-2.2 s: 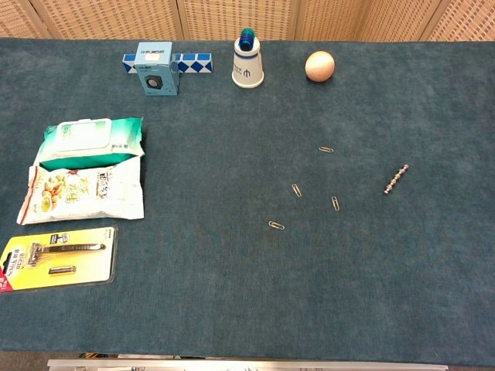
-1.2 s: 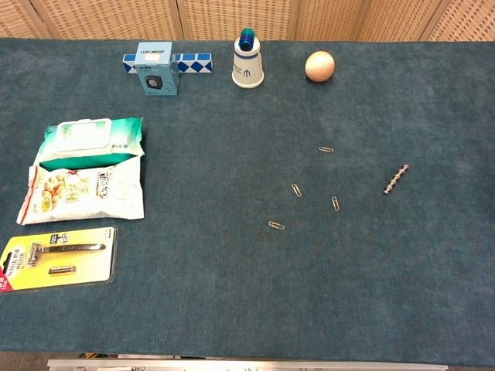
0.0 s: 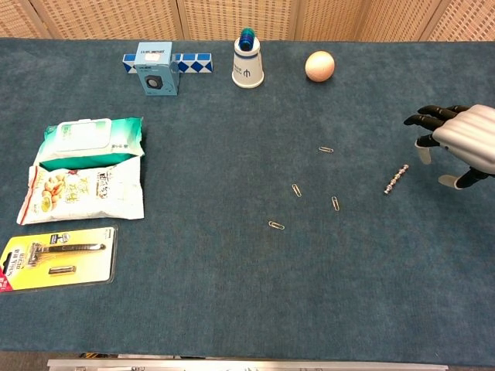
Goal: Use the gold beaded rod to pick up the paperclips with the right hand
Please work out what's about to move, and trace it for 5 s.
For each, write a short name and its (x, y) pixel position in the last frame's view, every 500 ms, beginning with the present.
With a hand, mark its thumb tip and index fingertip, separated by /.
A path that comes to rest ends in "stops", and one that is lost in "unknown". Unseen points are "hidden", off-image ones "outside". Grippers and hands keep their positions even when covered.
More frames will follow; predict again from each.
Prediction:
gold beaded rod: (396, 179) (396, 179) (396, 179) (396, 179) (396, 179) (396, 179) (396, 179) (395, 178) (388, 178) (370, 182) (350, 199)
right robot hand: (439, 179)/(427, 163) (421, 189)/(409, 179) (408, 188)/(398, 180) (399, 191)/(390, 183) (395, 193)/(385, 185) (392, 194)/(382, 185) (391, 194)/(383, 186) (390, 193)/(385, 186) (385, 192)/(381, 185) (370, 196)/(366, 188) (351, 208)/(347, 200)

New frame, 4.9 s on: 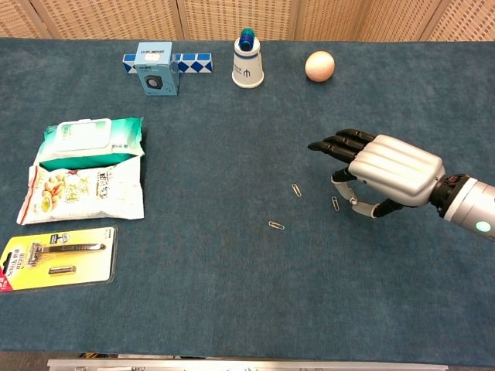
gold beaded rod: (352, 197) (341, 206) (335, 196) (321, 189) (309, 191) (309, 184) (321, 162) (329, 149) (332, 147) (332, 148) (343, 148)
metal paperclip: (335, 203) (335, 203) (330, 195) (315, 190) (303, 191) (304, 184) (317, 166) (325, 155) (327, 153) (327, 154) (334, 156)
metal paperclip: (296, 190) (296, 190) (296, 190) (296, 190) (297, 190) (303, 182) (313, 162) (321, 151) (324, 149) (324, 149) (330, 151)
right robot hand: (353, 206)/(349, 199) (343, 213)/(340, 205) (336, 202)/(333, 195) (323, 195)/(320, 188) (311, 197)/(308, 190) (312, 189)/(309, 182) (325, 168)/(322, 159) (333, 155)/(330, 147) (335, 152)/(332, 144) (335, 152)/(332, 144) (347, 153)/(345, 144)

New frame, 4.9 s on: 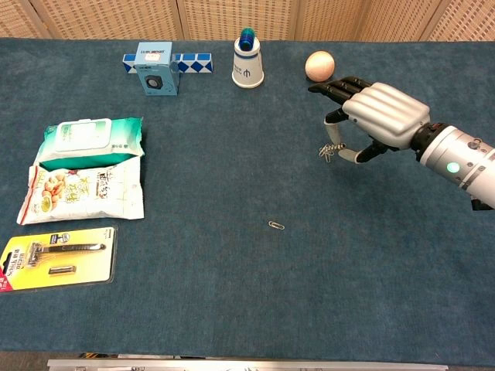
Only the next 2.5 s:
gold beaded rod: (336, 148) (374, 150) (402, 156) (412, 162) (425, 157) (427, 156)
metal paperclip: (327, 155) (362, 158) (389, 165) (400, 171) (411, 168) (414, 167)
metal paperclip: (323, 151) (359, 153) (388, 159) (399, 166) (409, 167) (411, 167)
metal paperclip: (326, 151) (362, 154) (390, 161) (400, 168) (411, 167) (414, 166)
right robot hand: (340, 152)/(337, 144) (377, 156)/(375, 147) (406, 161)/(405, 152) (415, 165)/(410, 151) (422, 157)/(401, 113) (480, 129)/(471, 63)

